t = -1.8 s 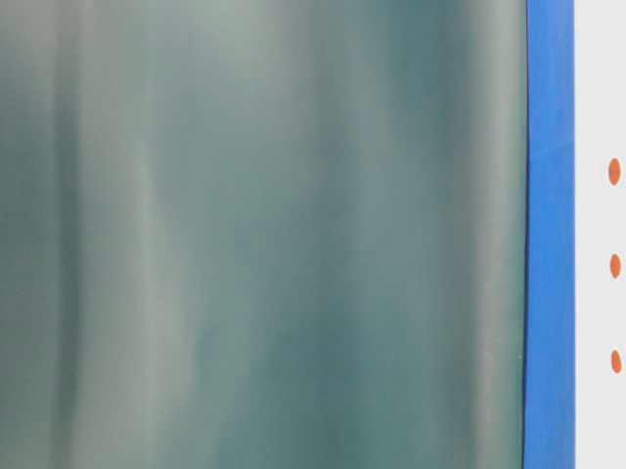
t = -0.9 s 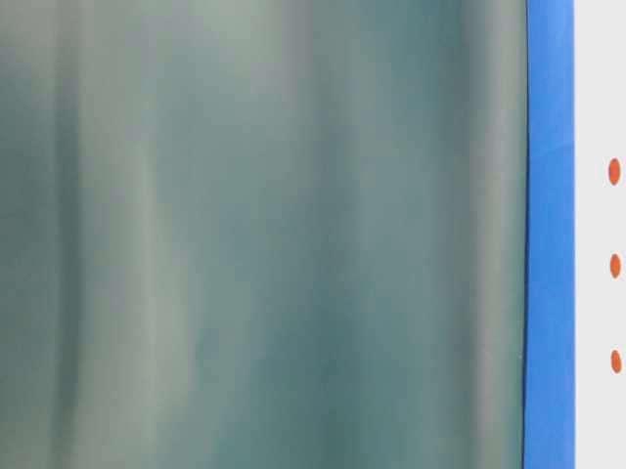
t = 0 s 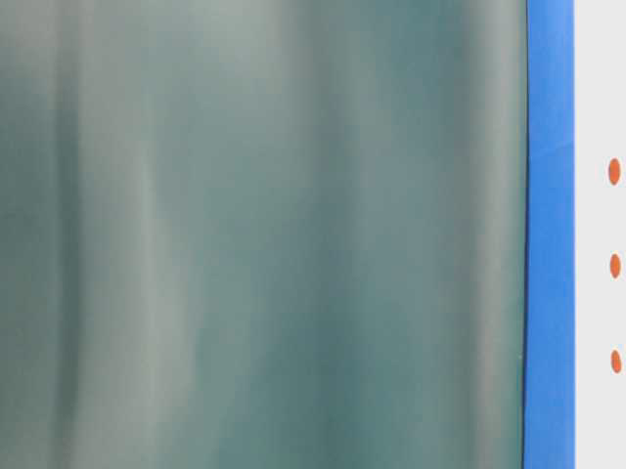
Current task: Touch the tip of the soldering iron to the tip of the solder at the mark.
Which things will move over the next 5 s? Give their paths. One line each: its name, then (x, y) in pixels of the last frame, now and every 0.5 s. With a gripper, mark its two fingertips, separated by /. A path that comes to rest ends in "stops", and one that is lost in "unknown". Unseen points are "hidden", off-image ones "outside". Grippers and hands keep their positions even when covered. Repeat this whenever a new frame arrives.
red-handled soldering iron: hidden hidden hidden hidden hidden (532, 69) (504, 119) (499, 128) (500, 129) (518, 149) (559, 193)
yellow solder wire: hidden hidden hidden hidden hidden hidden (531, 428) (565, 426) (620, 422) (624, 424) (624, 429)
right gripper: outside outside outside outside outside outside (509, 62)/(502, 55) (504, 74)/(498, 66) (505, 76)/(499, 68) (523, 97)/(517, 89) (564, 144)/(557, 136)

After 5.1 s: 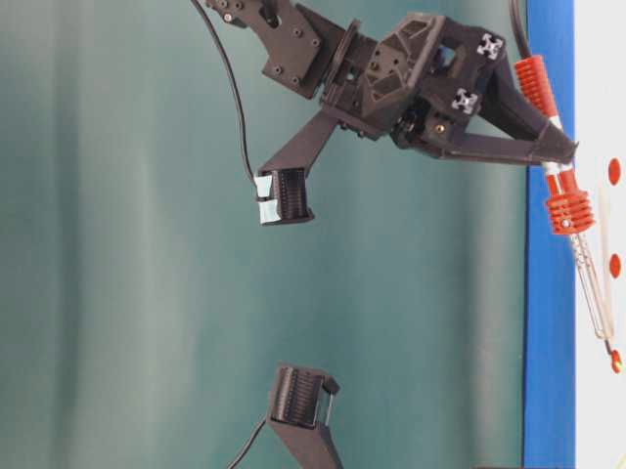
red-handled soldering iron: (567, 202) (569, 203) (569, 203) (569, 203) (569, 203) (568, 203) (514, 185) (507, 152) (500, 120) (503, 97) (537, 105)
yellow solder wire: (624, 430) (624, 430) (624, 430) (624, 430) (623, 427) (543, 438) (550, 446) (551, 418) (552, 389) (555, 368) (565, 372)
right gripper: (572, 153)/(564, 146) (574, 153)/(566, 146) (574, 153)/(566, 146) (574, 153)/(566, 146) (574, 153)/(566, 146) (573, 153)/(565, 145) (520, 135)/(513, 127) (514, 100)/(507, 93) (507, 65)/(500, 58) (510, 40)/(503, 33) (543, 48)/(536, 41)

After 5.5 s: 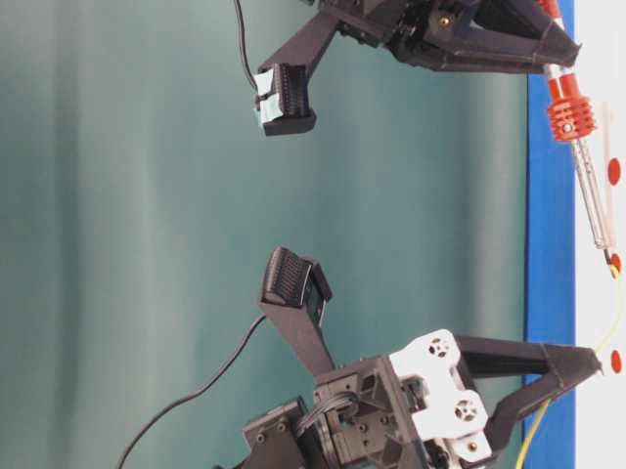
red-handled soldering iron: (569, 112) (570, 112) (570, 112) (570, 112) (570, 112) (570, 112) (570, 112) (536, 87) (459, 27) (448, 8) (457, 2)
yellow solder wire: (574, 375) (579, 379) (581, 381) (581, 381) (581, 381) (576, 381) (504, 397) (463, 407) (465, 408) (466, 363) (490, 324)
left gripper: (593, 352)/(600, 365) (597, 357)/(605, 370) (598, 358)/(606, 372) (598, 358)/(605, 372) (598, 358)/(605, 372) (593, 359)/(601, 374) (496, 412)/(505, 427) (441, 443)/(451, 458) (442, 445)/(453, 460) (472, 351)/(482, 364) (521, 273)/(530, 286)

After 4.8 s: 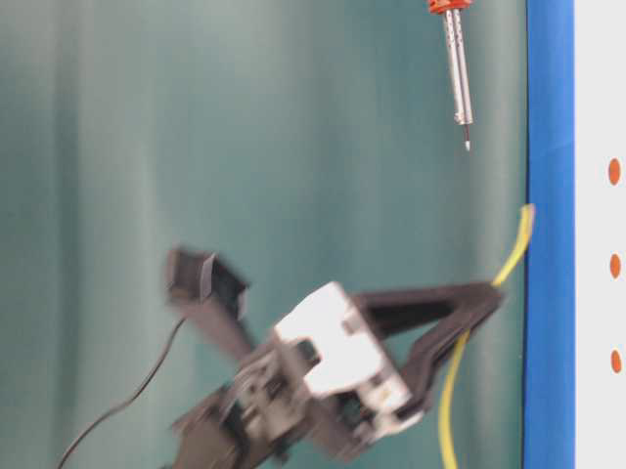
red-handled soldering iron: (450, 2) (466, 1) (504, 2) (556, 7) (571, 13) stops
yellow solder wire: (467, 332) (521, 313) (554, 301) stops
left gripper: (492, 285)/(502, 298) (558, 258)/(567, 271) (598, 241)/(605, 254) (598, 241)/(605, 254) (598, 241)/(606, 254) (598, 242)/(606, 255) (598, 242)/(606, 256) (599, 242)/(606, 256) (599, 242)/(606, 256) (599, 242)/(606, 256) (593, 246)/(602, 259)

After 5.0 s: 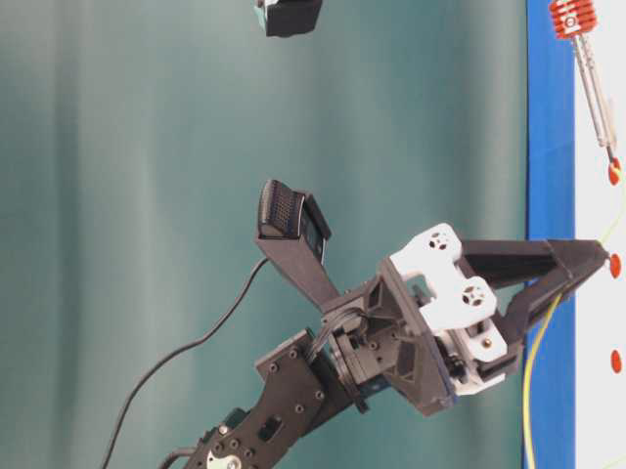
red-handled soldering iron: (572, 15) (572, 15) (483, 8) (408, 2) hidden hidden hidden hidden hidden hidden hidden
yellow solder wire: (555, 302) (471, 335) (472, 343) (473, 349) hidden hidden hidden hidden hidden hidden hidden
left gripper: (599, 243)/(607, 256) (496, 297)/(505, 312) (484, 324)/(494, 339) (474, 345)/(485, 361) outside outside outside outside outside outside outside

